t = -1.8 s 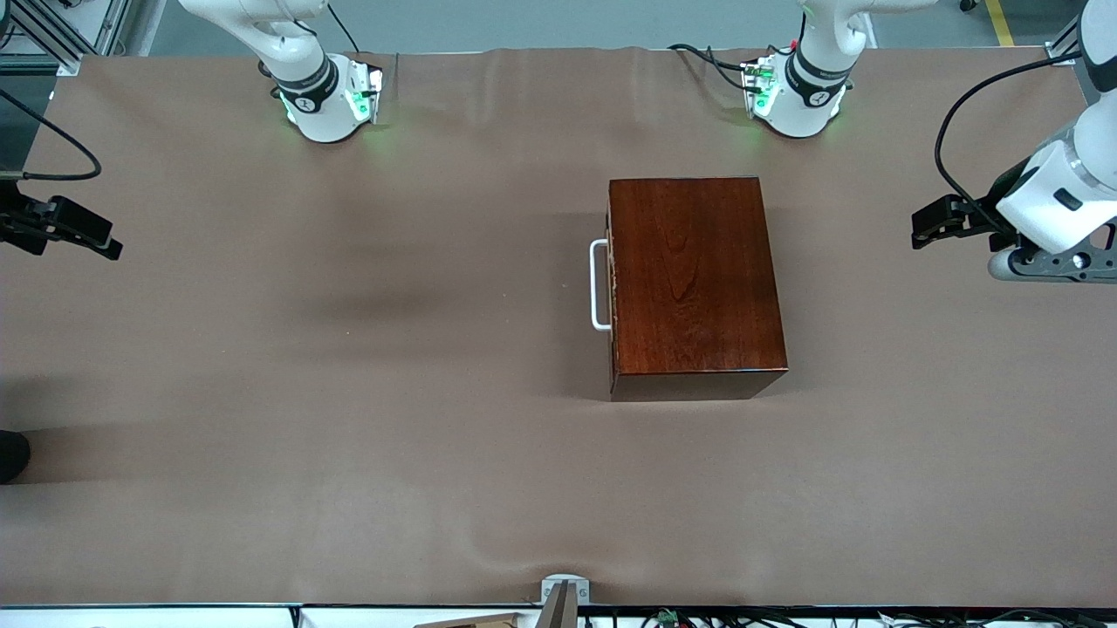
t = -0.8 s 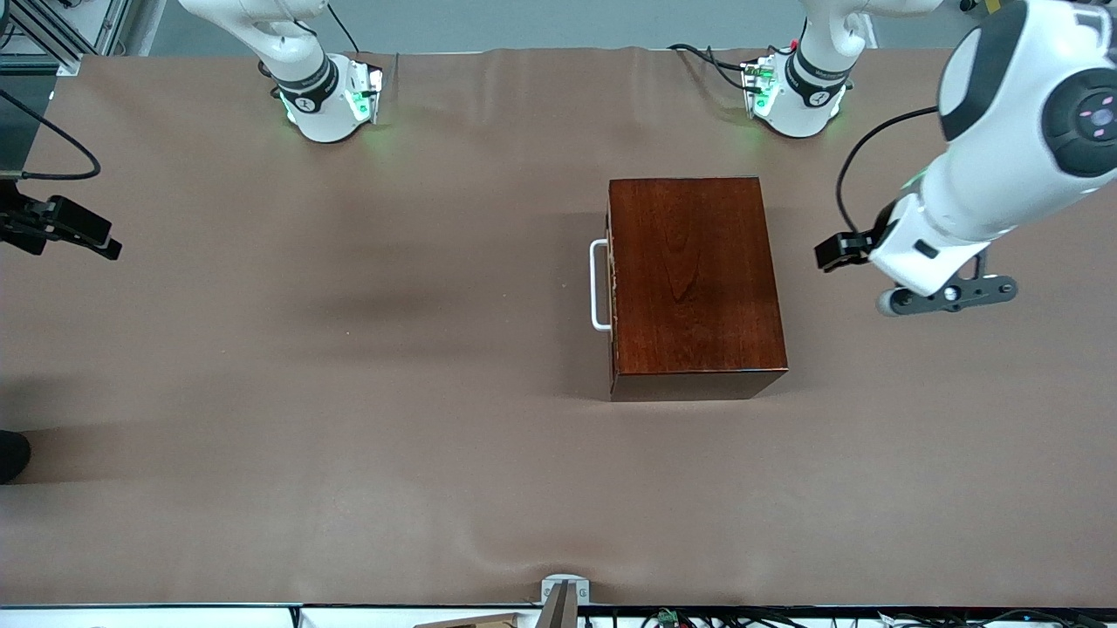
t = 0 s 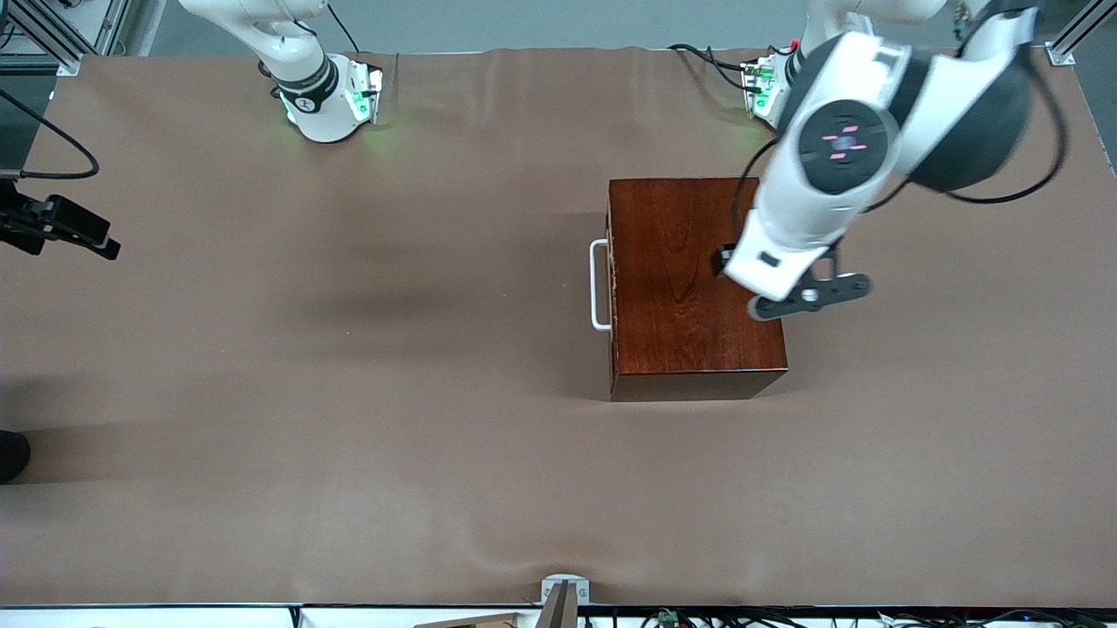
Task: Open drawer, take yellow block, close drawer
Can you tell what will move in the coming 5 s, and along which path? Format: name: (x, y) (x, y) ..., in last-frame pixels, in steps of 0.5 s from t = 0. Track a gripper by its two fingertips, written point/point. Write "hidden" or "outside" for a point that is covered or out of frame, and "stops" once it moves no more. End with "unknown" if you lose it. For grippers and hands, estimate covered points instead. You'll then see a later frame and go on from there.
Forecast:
robot's left gripper: (734, 272)/(797, 257) (661, 282)/(719, 263) (610, 290)/(664, 269) (564, 289)/(617, 271) (544, 294)/(596, 279) (540, 290)/(592, 279) (541, 284)/(592, 276) (540, 282)/(589, 275) (548, 282)/(596, 275) (551, 285)/(598, 277) (547, 291)/(594, 284)

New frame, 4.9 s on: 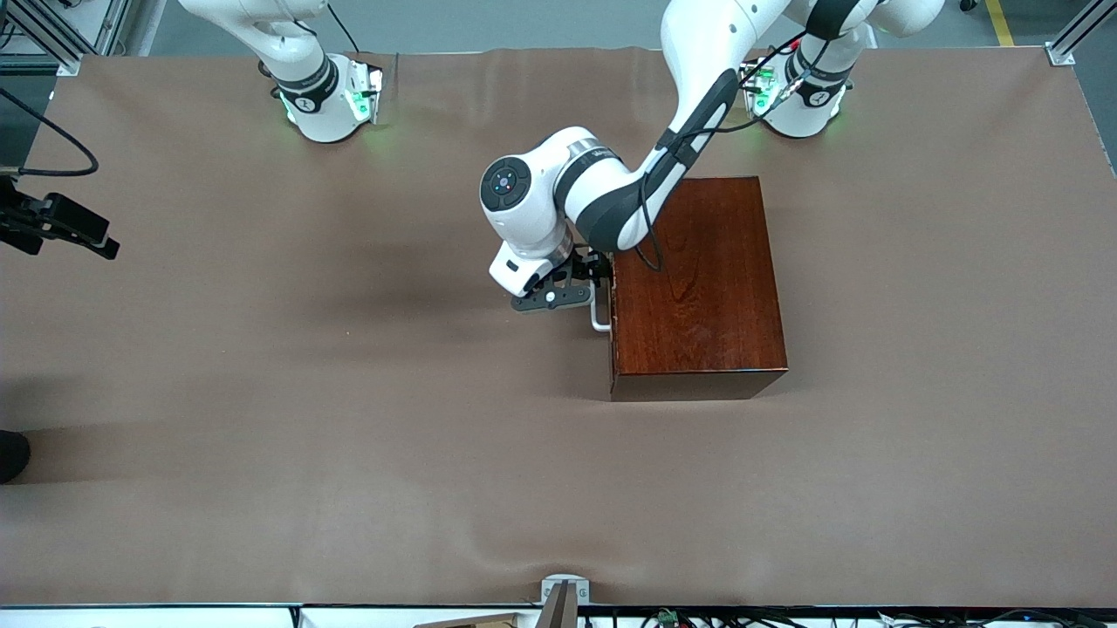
wooden drawer with white handle: (674, 288) (663, 288) (649, 288) (634, 288) (622, 288) (613, 289) (602, 290) (592, 290) stops
yellow block: hidden hidden hidden (612, 340) (600, 340) (590, 340) (578, 340) (567, 342) stops
robot's left gripper: (548, 290)/(595, 283) (535, 296)/(583, 288) (516, 296)/(564, 287) (505, 296)/(554, 289) (497, 293)/(545, 287) (485, 291)/(533, 288) (475, 290)/(524, 288) (460, 290)/(510, 289) (453, 289)/(504, 288) (498, 306)/(553, 296) (573, 337)/(627, 320)

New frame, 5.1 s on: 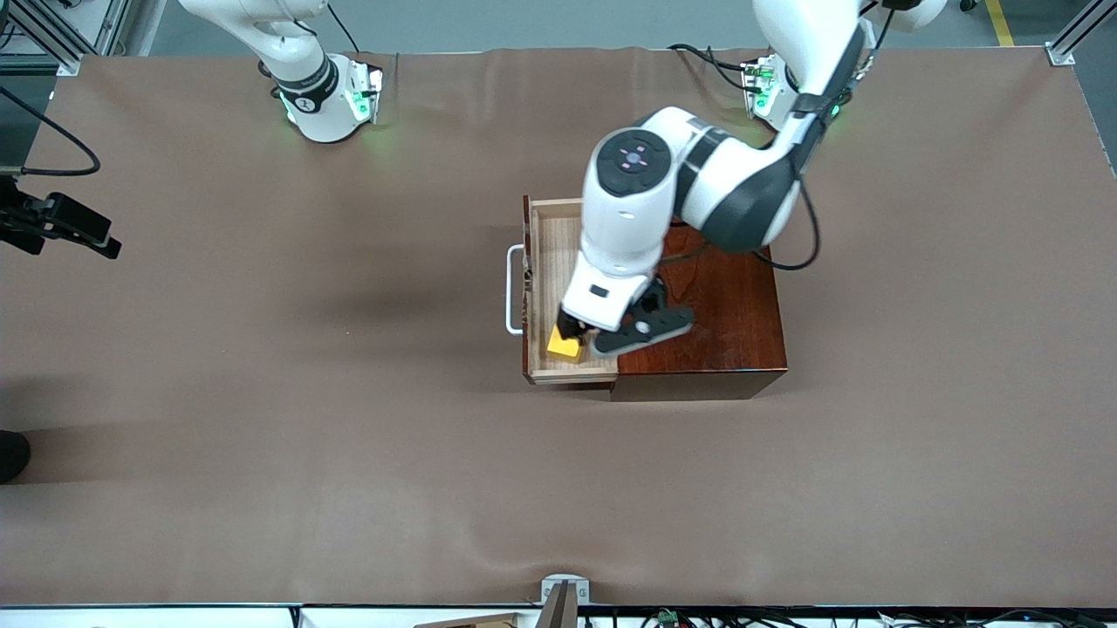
robot's left gripper: (579, 340)/(633, 322) (621, 347)/(676, 327) (711, 337)/(769, 319) (779, 324)/(839, 309) (843, 305)/(905, 294) (885, 280)/(950, 276) (900, 266)/(967, 265) (919, 232)/(992, 234) (934, 214)/(1008, 216) (936, 237)/(1010, 240) (931, 235)/(1005, 237)
robot's right gripper: (43, 248)/(114, 252) (62, 249)/(134, 250) (125, 243)/(194, 250) (287, 223)/(336, 258) (402, 209)/(420, 265) (484, 237)/(477, 292) (548, 253)/(530, 304) (577, 263)/(560, 311) (577, 284)/(558, 331) (580, 302)/(562, 347) (575, 313)/(557, 358)

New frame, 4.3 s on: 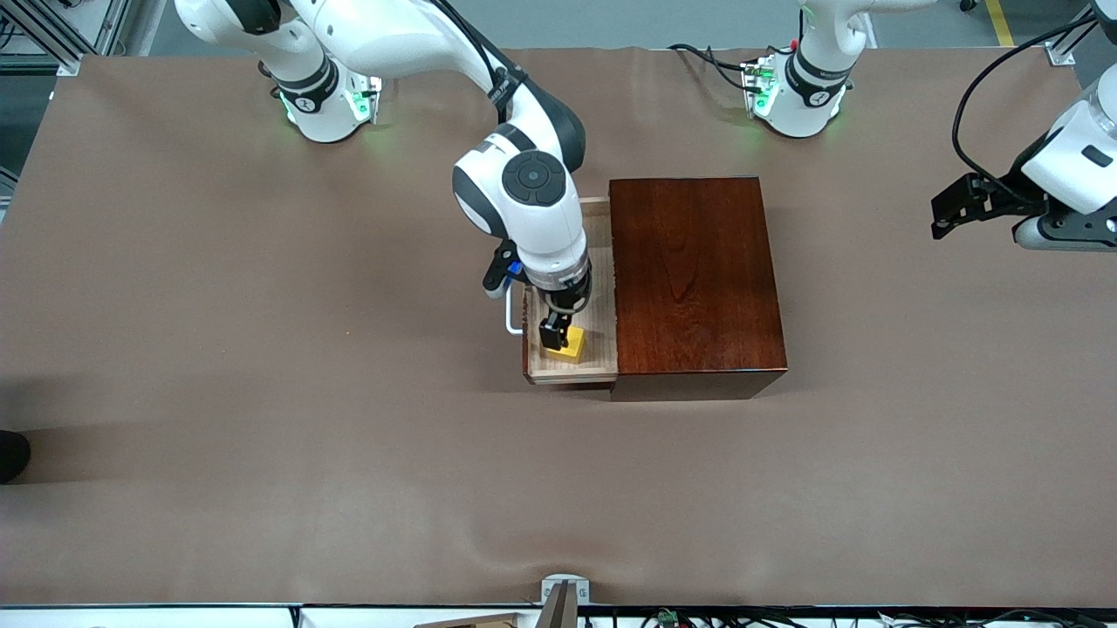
yellow block: (565, 342) (565, 342) (565, 342) (567, 340) (569, 331) (522, 317) (443, 302) (275, 308) (162, 357) (193, 399) (220, 397)
robot's left gripper: (937, 233)/(1012, 236) (933, 237)/(1007, 240) (930, 232)/(1004, 234) (930, 232)/(1003, 233) (930, 232)/(1003, 233) (929, 232)/(1003, 233) (919, 237)/(988, 227) (891, 241)/(954, 226) (883, 242)/(946, 225) (831, 241)/(890, 219) (719, 250)/(772, 219)
robot's right gripper: (580, 297)/(562, 342) (576, 311)/(557, 356) (575, 316)/(557, 360) (572, 325)/(560, 358) (574, 324)/(566, 351) (559, 298)/(554, 329) (449, 283)/(458, 316) (265, 299)/(288, 326) (135, 355)/(165, 367) (180, 397)/(208, 402) (209, 394)/(235, 397)

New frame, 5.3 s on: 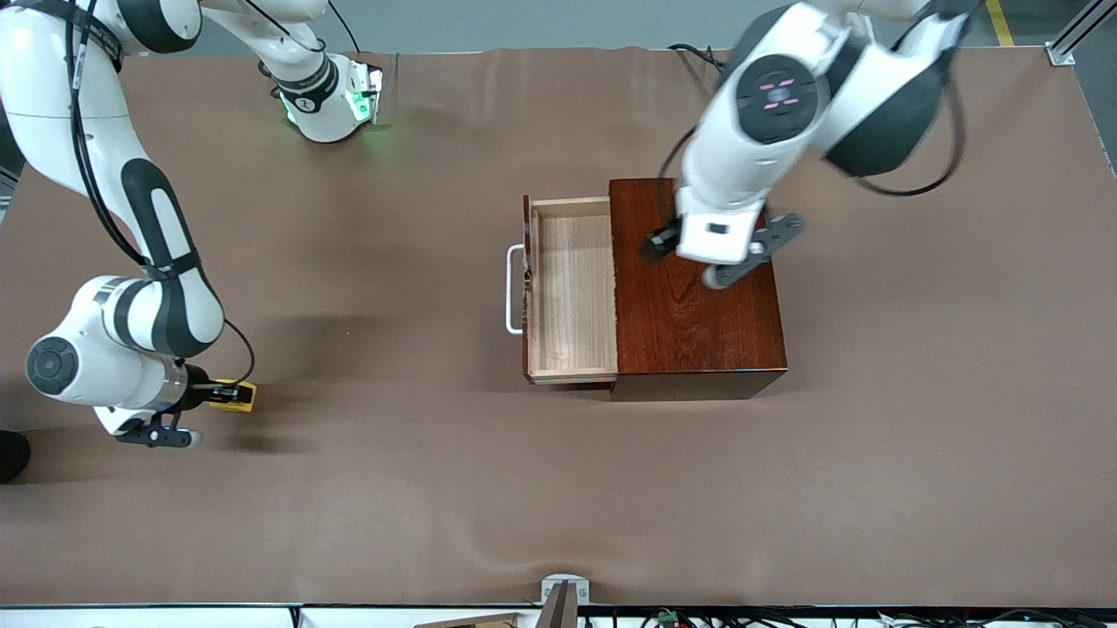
wooden drawer with white handle: (590, 290) (590, 290) (590, 290) (590, 290) (590, 290) (590, 290) (590, 290) (595, 290) (615, 290) (641, 288) (665, 288)
robot's left gripper: (654, 256)/(702, 221) (559, 272)/(596, 233) (513, 276)/(537, 233) (505, 277)/(513, 231) (512, 288)/(517, 243) (515, 309)/(518, 264) (504, 313)/(509, 270) (518, 326)/(520, 281) (543, 327)/(543, 280) (560, 327)/(557, 279) (610, 341)/(601, 293)
robot's right gripper: (220, 395)/(246, 397) (228, 396)/(257, 398) (203, 396)/(249, 398) (136, 365)/(192, 365) (79, 300)/(142, 302) (66, 255)/(131, 262) (65, 253)/(132, 259) (54, 250)/(122, 256) (45, 247)/(114, 255) stops

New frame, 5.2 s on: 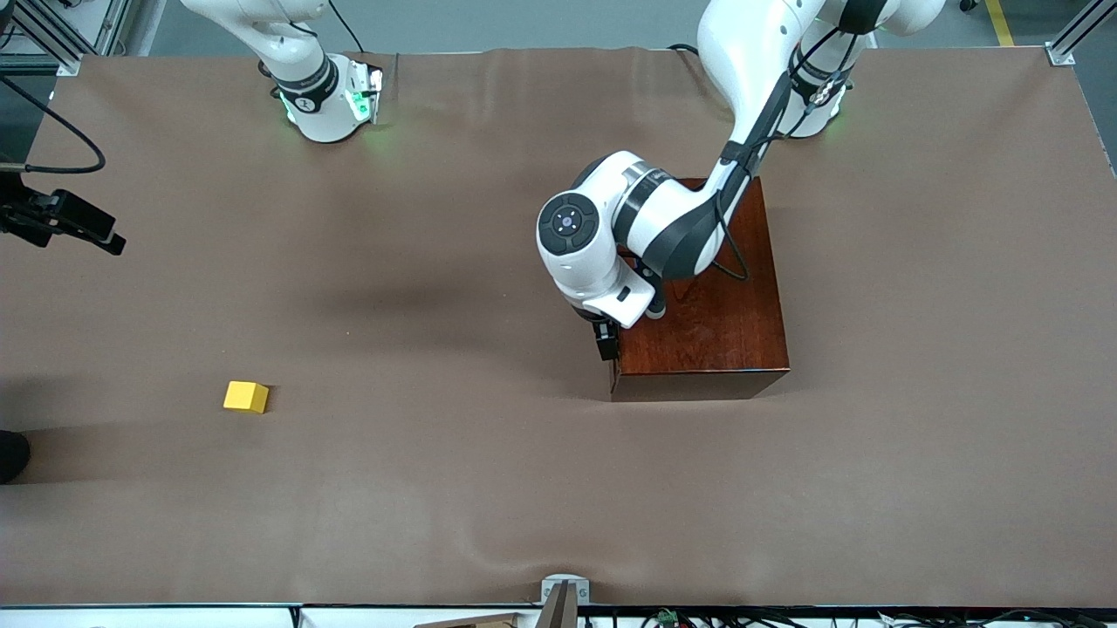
robot's left gripper: (610, 342)/(602, 294) (593, 331)/(589, 283) (577, 316)/(592, 266) (688, 368)/(708, 315) (824, 371)/(856, 322) (874, 326)/(923, 294) (920, 290)/(978, 276) (957, 246)/(1024, 243) (985, 219)/(1058, 221) (965, 205)/(1042, 211) (957, 216)/(1033, 219)

